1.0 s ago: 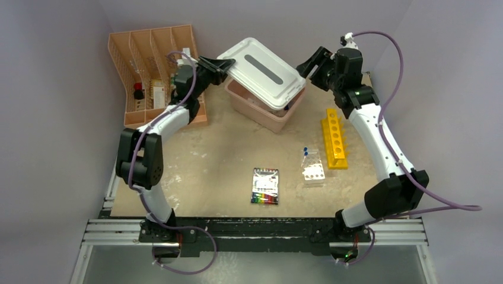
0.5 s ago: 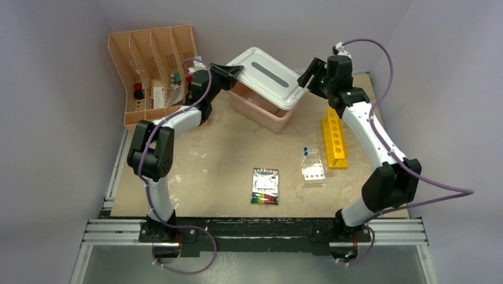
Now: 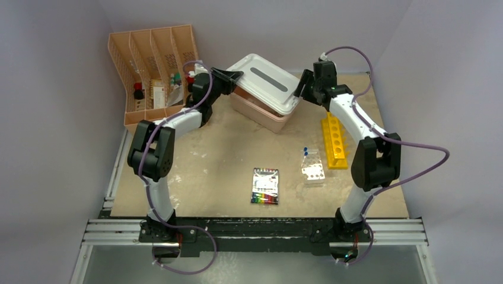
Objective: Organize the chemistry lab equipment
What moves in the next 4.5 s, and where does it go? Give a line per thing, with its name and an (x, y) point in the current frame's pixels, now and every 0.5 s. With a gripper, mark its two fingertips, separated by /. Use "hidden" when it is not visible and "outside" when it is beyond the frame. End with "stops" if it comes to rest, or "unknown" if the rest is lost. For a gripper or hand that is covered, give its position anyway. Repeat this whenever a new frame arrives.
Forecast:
robot's left gripper: (241, 75)/(241, 72) (234, 91)/(238, 83) (215, 90)/(226, 80) (223, 98)/(234, 89) (222, 96)/(232, 88) (221, 97)/(230, 90) (220, 98)/(230, 90) (219, 96)/(230, 88) (191, 92)/(208, 85) (155, 112)/(176, 103)
robot's right gripper: (296, 93)/(309, 98) (298, 95)/(309, 99) (296, 96)/(307, 100) (292, 96)/(305, 101) (290, 97)/(304, 102) (289, 98)/(303, 103) (292, 99)/(302, 102) (293, 96)/(307, 101) (319, 90)/(337, 95) (358, 117)/(384, 126)

